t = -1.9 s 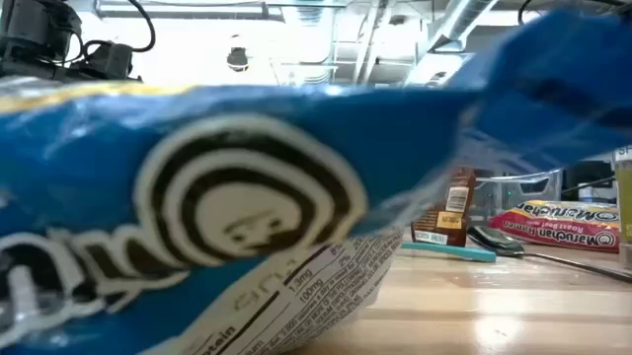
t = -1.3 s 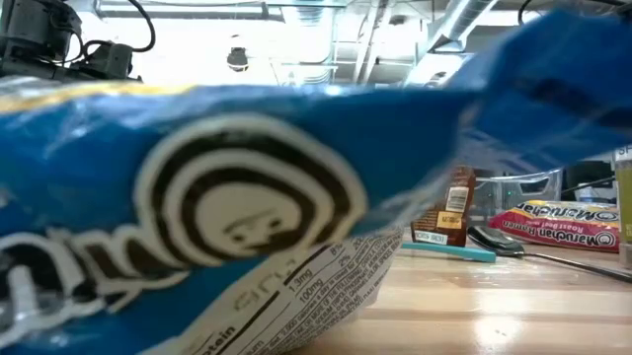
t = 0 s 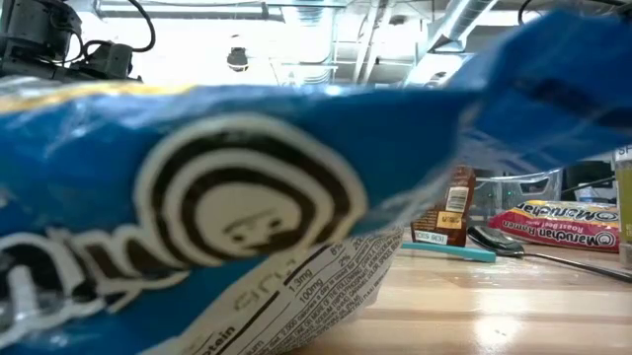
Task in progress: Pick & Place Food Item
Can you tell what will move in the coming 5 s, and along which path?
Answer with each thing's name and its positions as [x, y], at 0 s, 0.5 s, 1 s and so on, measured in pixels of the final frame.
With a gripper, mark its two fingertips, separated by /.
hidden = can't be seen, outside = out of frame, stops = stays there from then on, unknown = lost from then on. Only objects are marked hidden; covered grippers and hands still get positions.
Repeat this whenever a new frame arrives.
robot's left gripper: [185, 118]/[185, 118] [185, 118]/[185, 118] [185, 118]/[185, 118] [185, 118]/[185, 118] [185, 118]/[185, 118] [185, 118]/[185, 118] [187, 94]/[188, 94] [169, 24]/[169, 24] stops
robot's right gripper: [480, 100]/[480, 100] [480, 101]/[480, 101] [480, 100]/[480, 100] [480, 101]/[480, 101] [480, 101]/[480, 101] [480, 100]/[480, 100] [480, 101]/[480, 101] [480, 100]/[480, 100] [497, 14]/[497, 14] outside outside

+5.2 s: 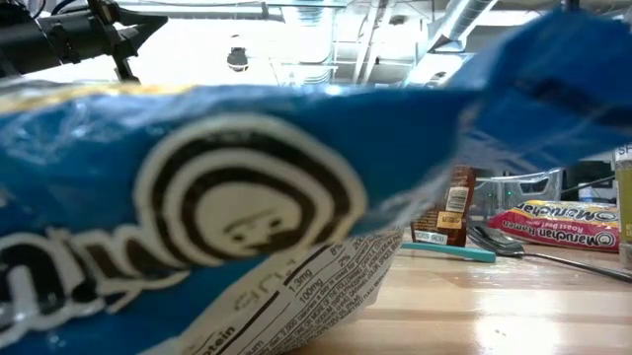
brown spice tin: [445, 192] [445, 192] [445, 192] [445, 192] [445, 192] [445, 192] [445, 192] [445, 192] [447, 173] [452, 124] [455, 85]
robot's right gripper: outside [490, 17]/[490, 17] [441, 29]/[441, 29] [436, 76]/[436, 76] [434, 80]/[434, 80] [428, 84]/[436, 89] [421, 119]/[434, 126] [419, 146]/[430, 151] [421, 148]/[425, 150] [429, 137]/[429, 137] [433, 38]/[433, 39]

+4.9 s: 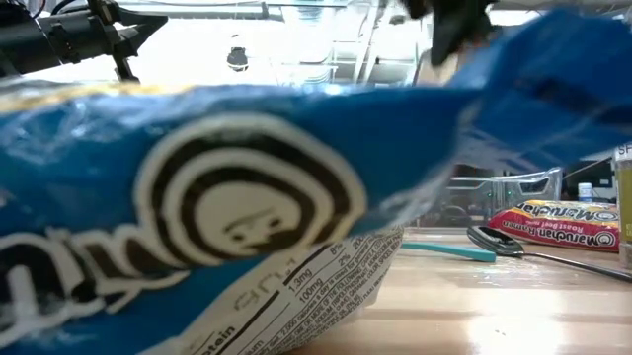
brown spice tin: [455, 85] hidden hidden hidden hidden [429, 190] [429, 193] stops
robot's right gripper: [433, 58]/[433, 58] [440, 13]/[440, 13] [436, 53]/[436, 53] [423, 112]/[423, 112] [419, 154]/[419, 154] [417, 159]/[418, 159] [415, 158]/[423, 159] [424, 157]/[441, 159] [432, 139]/[450, 142] [442, 68]/[457, 79] outside/[470, 19]

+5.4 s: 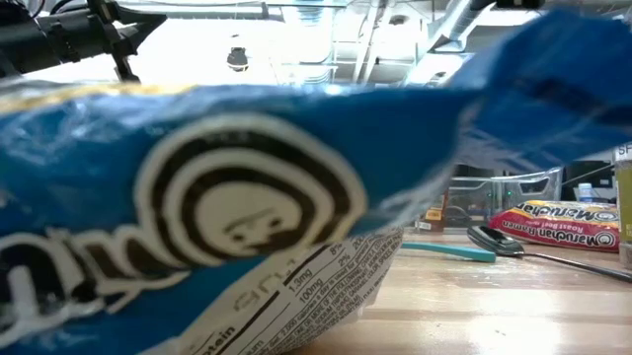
robot's left gripper: [166, 17]/[166, 17] outside outside outside outside outside [106, 8]/[106, 8] [88, 59]/[88, 59] [85, 56]/[91, 53] [78, 84]/[106, 74] [61, 134]/[94, 126]
robot's right gripper: outside/[469, 7] [455, 0]/[461, 17] [454, 2]/[459, 17] [452, 2]/[457, 17] [445, 8]/[451, 21] [439, 12]/[445, 23] [439, 12]/[445, 23] [438, 11]/[444, 22] [436, 8]/[442, 20] stops

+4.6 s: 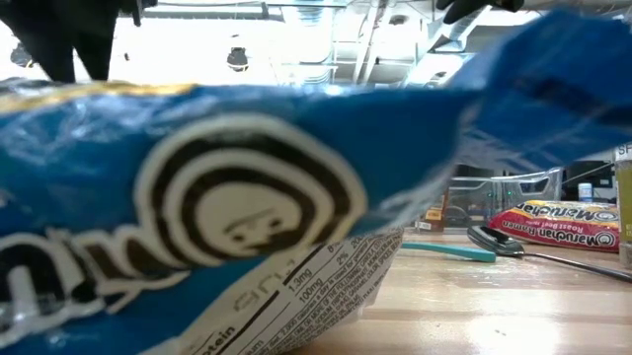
robot's left gripper: [74, 101]/[105, 91] [61, 142]/[95, 133] [57, 167]/[91, 160] [48, 194]/[83, 187] [60, 200]/[93, 192] [54, 199]/[84, 193] [55, 195]/[85, 185] [27, 235]/[54, 231] [58, 225]/[79, 221] [67, 221]/[85, 217] [68, 220]/[85, 216]

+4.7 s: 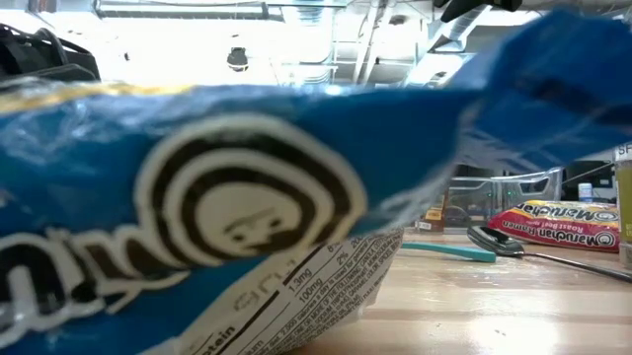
green spice tin: hidden hidden [139, 14] hidden hidden [328, 6] [323, 12] [315, 15] [329, 21] [334, 19] [351, 28]
robot's left gripper: [68, 221]/[84, 217] [72, 201]/[87, 194] [130, 67]/[137, 45] outside outside [325, 17]/outside [307, 50]/[305, 24] [312, 49]/[310, 23] [326, 47]/[326, 24] [330, 46]/[331, 24] [348, 52]/[350, 29]
robot's right gripper: [432, 5]/[439, 17] [431, 7]/[438, 19] [427, 15]/[434, 26] [431, 11]/[436, 23] [439, 18]/[444, 29] [441, 7]/[443, 21] outside outside/[373, 19] outside/[359, 16] outside/[354, 21] outside/[352, 20]

